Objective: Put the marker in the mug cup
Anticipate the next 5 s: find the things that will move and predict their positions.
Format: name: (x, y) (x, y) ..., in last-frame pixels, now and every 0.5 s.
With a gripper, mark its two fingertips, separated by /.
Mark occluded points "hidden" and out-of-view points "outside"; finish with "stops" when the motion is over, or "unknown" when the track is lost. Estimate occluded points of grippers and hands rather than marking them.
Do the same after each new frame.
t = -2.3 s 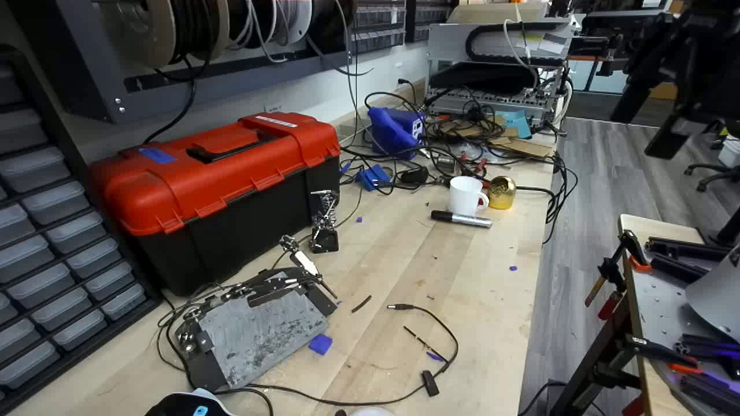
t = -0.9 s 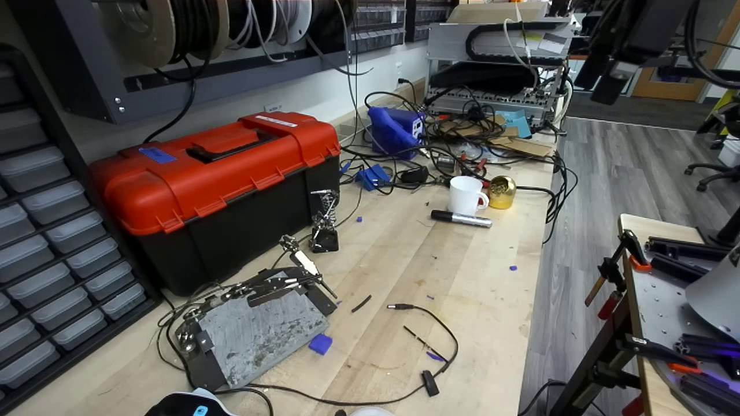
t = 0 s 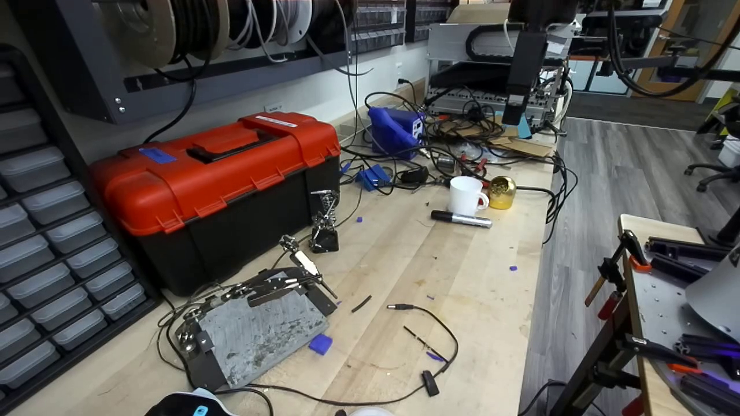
gripper: (516, 111)/(509, 122) (506, 120)/(496, 135) (506, 121)/(495, 136) (498, 129)/(486, 144) (479, 147)/(464, 163) (470, 160)/(454, 176) (466, 169)/(449, 185) (465, 176)/(448, 192) (458, 175)/(442, 191) (455, 179)/(441, 197) (455, 191)/(444, 209)

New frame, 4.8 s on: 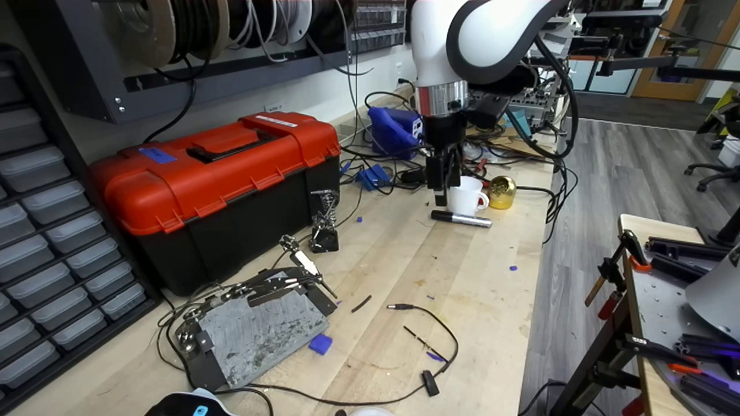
gripper: (454, 186)/(442, 204) (455, 197)/(445, 215) (456, 203)/(445, 222) (460, 201)/(449, 219) (464, 201)/(452, 219) (462, 199)/(451, 217) (458, 192)/(449, 211) (456, 193)/(448, 213) (448, 199)/(440, 219) (446, 204)/(438, 224) (447, 211)/(440, 227)

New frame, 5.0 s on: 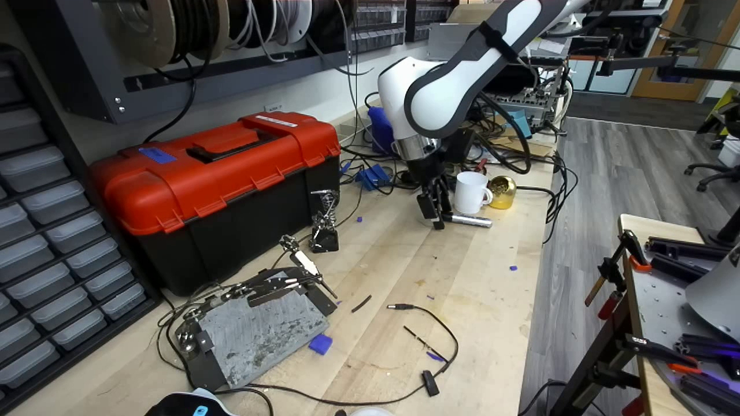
black and silver marker: (461, 218) (461, 220) (460, 216) (465, 187) (469, 162) (465, 145) (462, 138) (461, 143) (460, 148) (463, 164) (465, 178)
gripper: (447, 211)/(440, 227) (445, 217)/(443, 222) (442, 211)/(441, 215) (448, 181)/(446, 184) (451, 154)/(448, 156) (450, 135)/(447, 137) (449, 125)/(446, 127) (447, 124)/(443, 126) (449, 135)/(445, 137) (450, 144)/(447, 146) (457, 146)/(445, 153)

